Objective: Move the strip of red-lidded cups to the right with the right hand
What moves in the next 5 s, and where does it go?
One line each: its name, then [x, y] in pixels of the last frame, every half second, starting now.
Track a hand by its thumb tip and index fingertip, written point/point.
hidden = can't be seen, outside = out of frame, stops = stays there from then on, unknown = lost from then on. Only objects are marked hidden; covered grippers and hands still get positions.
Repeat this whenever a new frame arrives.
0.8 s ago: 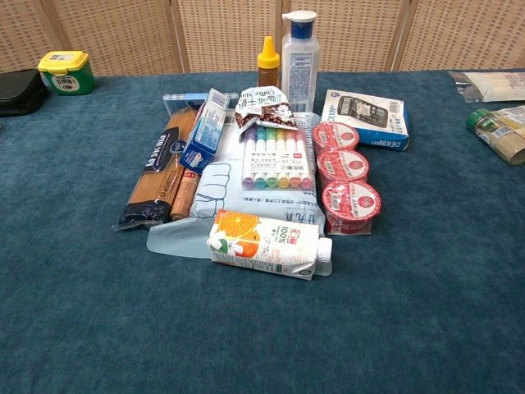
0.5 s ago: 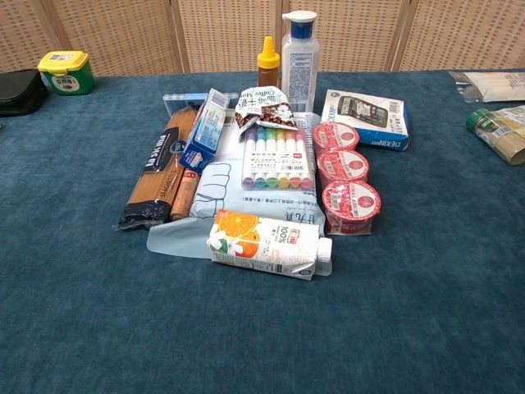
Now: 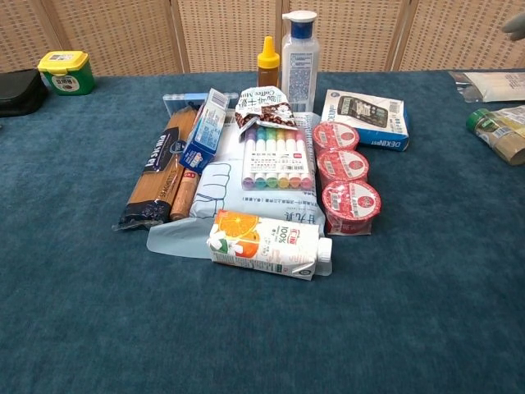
strip of red-lidded cups: [345, 175] [345, 175] [345, 175] [345, 175] [345, 175] [345, 175] [346, 174] [370, 163] [392, 150] [397, 145] [397, 145]
right robot hand: [523, 103]/[503, 29] [443, 162]/[398, 84] [376, 216]/[310, 137] [382, 243]/[305, 174] [398, 241]/[319, 175] [390, 251]/[309, 185] [393, 259]/[309, 193] [439, 244]/[359, 180] [460, 206]/[396, 144] [436, 177]/[388, 117] [404, 164]/[369, 109]

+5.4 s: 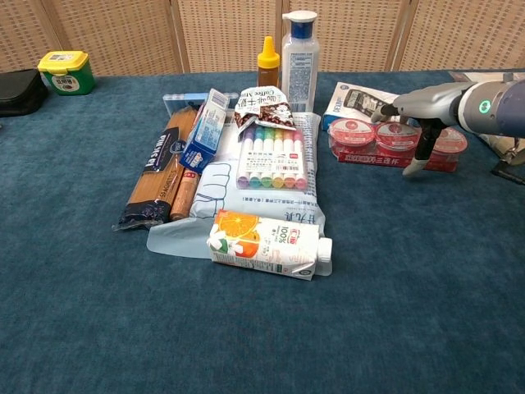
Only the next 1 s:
strip of red-lidded cups: [397, 145] [413, 139] [435, 86]
blue and white Dexin box: [367, 112] [377, 117] [378, 117]
right robot hand: [404, 174]/[373, 119] [409, 165]/[392, 109] [426, 115]/[409, 49]

